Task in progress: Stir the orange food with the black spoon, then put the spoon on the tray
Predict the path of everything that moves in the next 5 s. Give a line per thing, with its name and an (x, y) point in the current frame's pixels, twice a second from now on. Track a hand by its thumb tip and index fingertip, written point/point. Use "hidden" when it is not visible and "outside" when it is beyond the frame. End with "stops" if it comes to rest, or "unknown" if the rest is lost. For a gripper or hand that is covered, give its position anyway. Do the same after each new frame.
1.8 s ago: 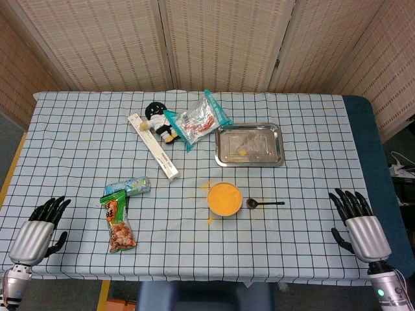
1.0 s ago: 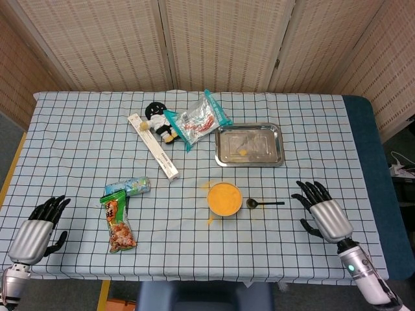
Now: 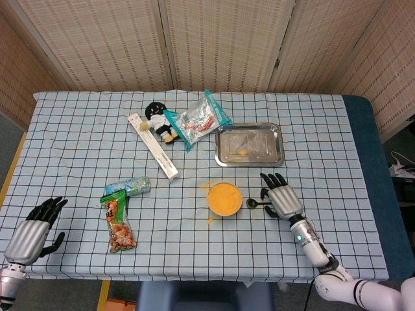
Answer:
black spoon: (264, 203) (264, 203) (264, 204) (265, 203) (262, 197) (242, 190) (230, 192) stops
right robot hand: (265, 207)/(262, 198) (261, 207)/(259, 201) (261, 207)/(259, 202) (261, 206)/(259, 202) (257, 200)/(256, 196) (237, 194)/(236, 190) (239, 189)/(233, 179) (244, 180)/(238, 171) (244, 178)/(240, 172) stops

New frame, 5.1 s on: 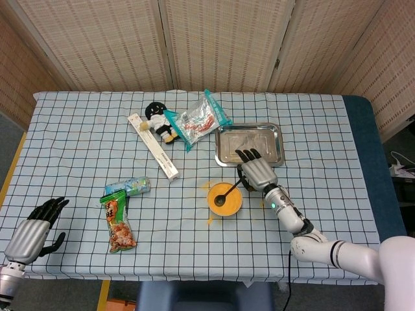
robot's right hand: (240, 164) (240, 164) (240, 165) (240, 166) (240, 165) (240, 160) (237, 163) (248, 166) (239, 161) (242, 169) (246, 168)

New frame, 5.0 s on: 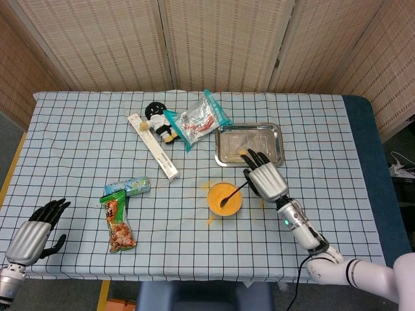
black spoon: (235, 192) (236, 195) (231, 189) (235, 196) (233, 193) (230, 187) (229, 183) (231, 191) (229, 189) (231, 175) (246, 149)
right robot hand: (248, 183)/(246, 178) (249, 185)/(246, 179) (245, 179)/(243, 175) (248, 186)/(245, 181) (245, 184)/(242, 178) (245, 179)/(243, 174) (244, 174)/(242, 170) (244, 181)/(242, 176) (244, 179)/(242, 175) (247, 169)/(247, 164) (263, 146)/(263, 142)

